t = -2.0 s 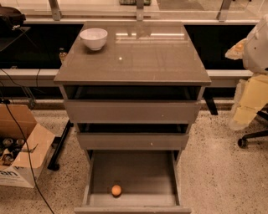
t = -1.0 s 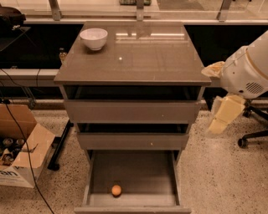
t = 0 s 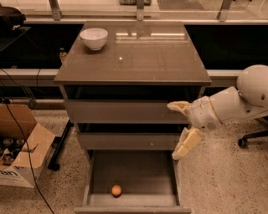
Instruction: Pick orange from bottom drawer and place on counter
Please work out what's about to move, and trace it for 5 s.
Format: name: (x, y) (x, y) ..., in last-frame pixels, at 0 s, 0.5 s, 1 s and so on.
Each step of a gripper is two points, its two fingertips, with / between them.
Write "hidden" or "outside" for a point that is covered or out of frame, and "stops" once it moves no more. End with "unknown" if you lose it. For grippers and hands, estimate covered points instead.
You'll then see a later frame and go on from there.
robot gripper: (168, 106)/(174, 157) (168, 107)/(174, 158) (160, 116)/(162, 166) (149, 129)/(148, 175) (141, 140)/(138, 181) (139, 148)/(136, 188) (138, 150)/(133, 189) (134, 155)/(128, 191) (129, 160)/(123, 193) (126, 164)/(119, 194) (125, 164)/(116, 193)

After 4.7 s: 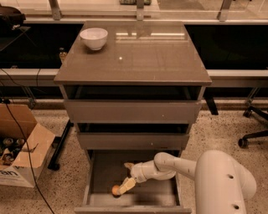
orange: (116, 190) (116, 190) (116, 190) (116, 190) (116, 190) (116, 190) (116, 190) (117, 190) (119, 186) (127, 176) (135, 166)
robot gripper: (125, 164)/(118, 193) (125, 164)/(115, 193) (124, 166)/(113, 194) (123, 169)/(111, 196) (124, 172)/(112, 198) (122, 177)/(112, 199) (116, 183)/(110, 195) (115, 184)/(111, 193) (117, 180)/(114, 189) (124, 170)/(121, 180) (130, 159)/(129, 171)

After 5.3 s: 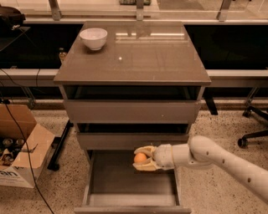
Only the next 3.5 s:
orange: (140, 159) (139, 136) (139, 115) (140, 99) (142, 87) (137, 72) (136, 60) (139, 57)
robot gripper: (135, 152)/(134, 166) (133, 129)/(132, 144) (132, 107)/(131, 124) (132, 91)/(131, 109) (134, 80)/(133, 97) (130, 64)/(129, 81) (129, 54)/(129, 70) (132, 51)/(132, 66)

